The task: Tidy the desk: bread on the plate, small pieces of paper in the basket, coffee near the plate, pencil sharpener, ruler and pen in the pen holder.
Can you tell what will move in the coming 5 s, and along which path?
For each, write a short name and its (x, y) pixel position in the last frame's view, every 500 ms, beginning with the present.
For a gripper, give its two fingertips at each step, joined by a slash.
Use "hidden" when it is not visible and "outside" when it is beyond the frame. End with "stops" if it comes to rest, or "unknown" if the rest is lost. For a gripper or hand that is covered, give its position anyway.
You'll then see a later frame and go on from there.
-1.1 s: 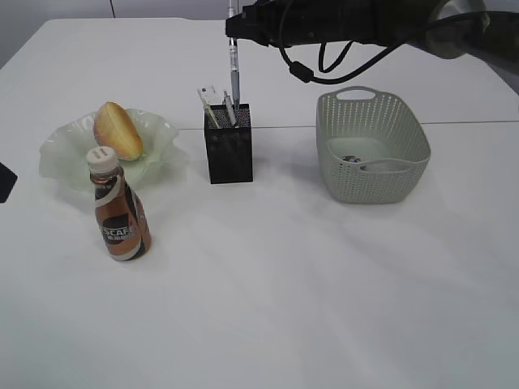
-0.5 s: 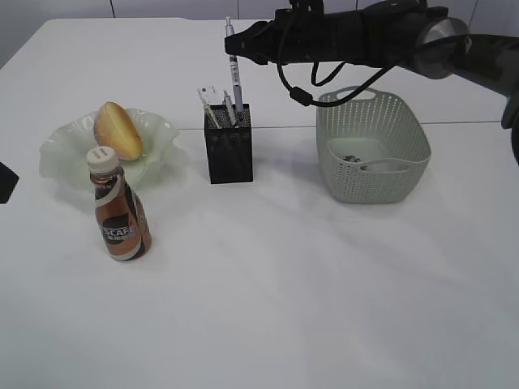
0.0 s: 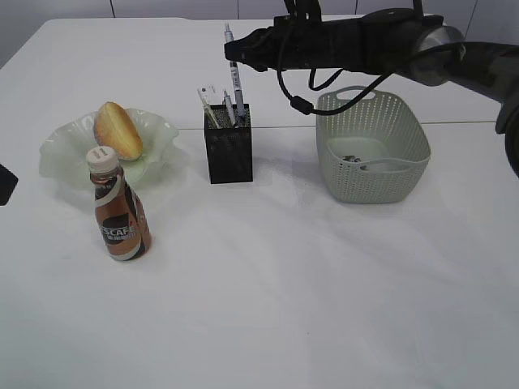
light blue-grey pen: (236, 78) (238, 103) (239, 122) stops
robot's left gripper: outside/(0, 195) outside outside outside outside outside outside stops
robot's right gripper: (234, 51)/(238, 50) (228, 66)/(240, 62) (237, 84)/(253, 84) (294, 68)/(315, 71) (352, 61)/(377, 61) (442, 129)/(474, 126) outside outside stops

